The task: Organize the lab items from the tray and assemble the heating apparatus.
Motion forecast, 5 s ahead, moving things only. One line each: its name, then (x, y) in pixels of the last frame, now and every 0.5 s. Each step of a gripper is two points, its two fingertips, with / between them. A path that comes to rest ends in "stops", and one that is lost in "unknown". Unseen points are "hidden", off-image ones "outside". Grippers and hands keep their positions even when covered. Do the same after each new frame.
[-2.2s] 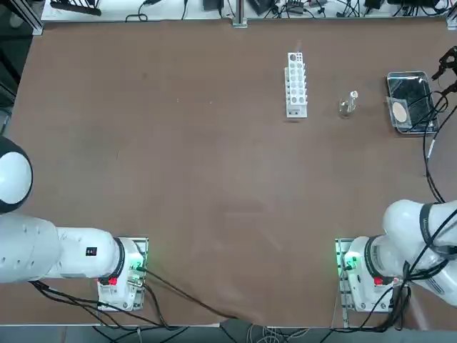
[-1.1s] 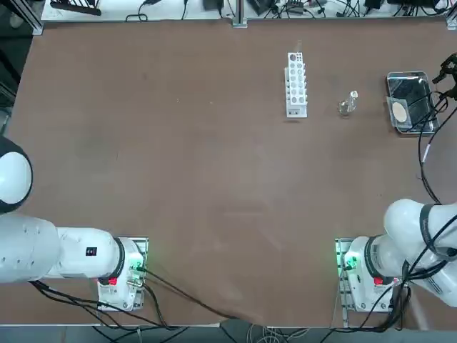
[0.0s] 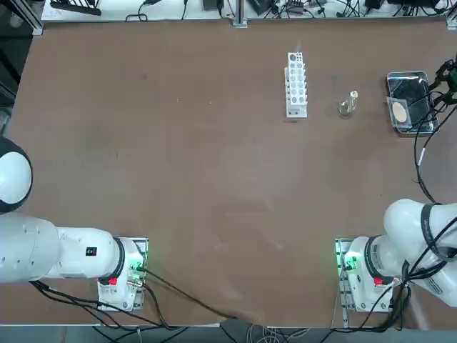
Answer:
black wire tripod stand: (428, 109) (428, 109) (429, 110) (430, 110) (431, 107) (436, 98) (433, 77) (413, 58) (384, 56) (366, 73) (363, 84)
right gripper: (429, 89)/(435, 102) (430, 89)/(433, 101) (430, 91)/(432, 99) (431, 91)/(432, 96) (431, 88)/(433, 93) (434, 79)/(436, 84) (431, 57)/(433, 62) (411, 37)/(413, 42) (382, 34)/(384, 39) (363, 52)/(365, 57) (359, 64)/(361, 69)

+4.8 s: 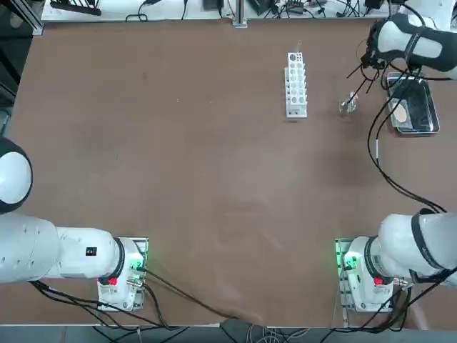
black wire tripod stand: (364, 81) (361, 86) (357, 93) (356, 95) (354, 98) stops
right gripper: (361, 61)/(363, 66) (358, 66)/(360, 71) (353, 74)/(356, 79) (352, 77)/(355, 82) (351, 80)/(353, 85) (350, 79)/(355, 89) (350, 73)/(358, 93) (362, 63)/(373, 83) (377, 51)/(393, 69) (387, 74)/(409, 79) (385, 91)/(408, 91)

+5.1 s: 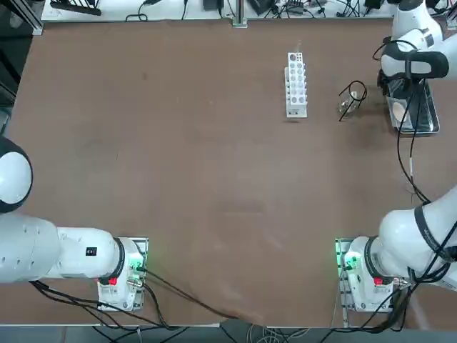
square wire gauze with white centre: (399, 112) (399, 112) (399, 112) (399, 112) (399, 112) (400, 112) (401, 110) (402, 108) (402, 106) (404, 101) (407, 88)
right gripper: (383, 95)/(406, 94) (379, 104)/(403, 103) (380, 108)/(401, 105) (381, 110)/(398, 106) (384, 110)/(395, 107) (387, 109)/(390, 107) (389, 104)/(393, 103) (391, 100)/(394, 99) (391, 97)/(395, 96) (395, 90)/(399, 90) (403, 77)/(406, 76)

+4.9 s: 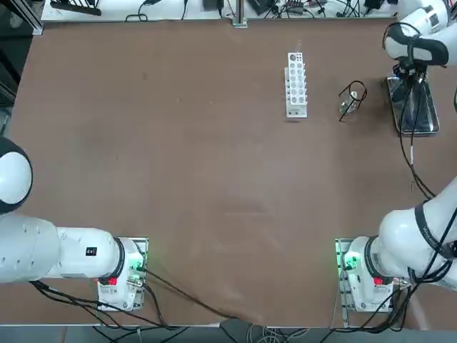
square wire gauze with white centre: (407, 91) (407, 79) (407, 62) (406, 51) hidden hidden hidden (359, 80) (360, 87) stops
right gripper: (401, 81)/(405, 80) (407, 65)/(410, 64) (404, 47)/(407, 47) (387, 39)/(390, 38) (365, 43)/(367, 41) (352, 54)/(353, 51) (346, 66)/(348, 63) (346, 76)/(347, 73) (346, 83)/(348, 80) stops

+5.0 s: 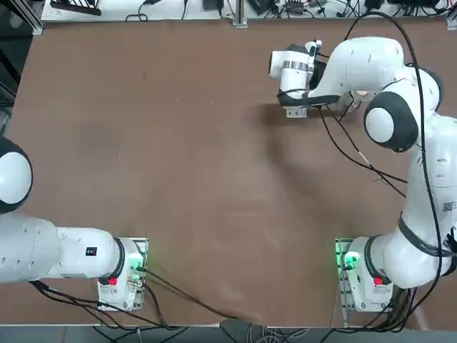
right gripper: (348, 86)/(349, 83) (348, 87)/(349, 84) (348, 89)/(349, 86) (348, 89)/(349, 86) (346, 90)/(350, 84) (346, 91)/(351, 81) (345, 91)/(351, 79) (342, 89)/(348, 75) (337, 83)/(344, 68) (332, 68)/(339, 53) (336, 47)/(347, 33)

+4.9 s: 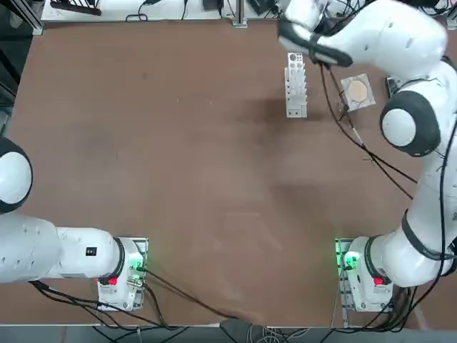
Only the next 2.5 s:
right gripper: (333, 49)/(341, 35) (347, 40)/(363, 29) (362, 32)/(384, 22) (369, 28)/(395, 19) outside outside

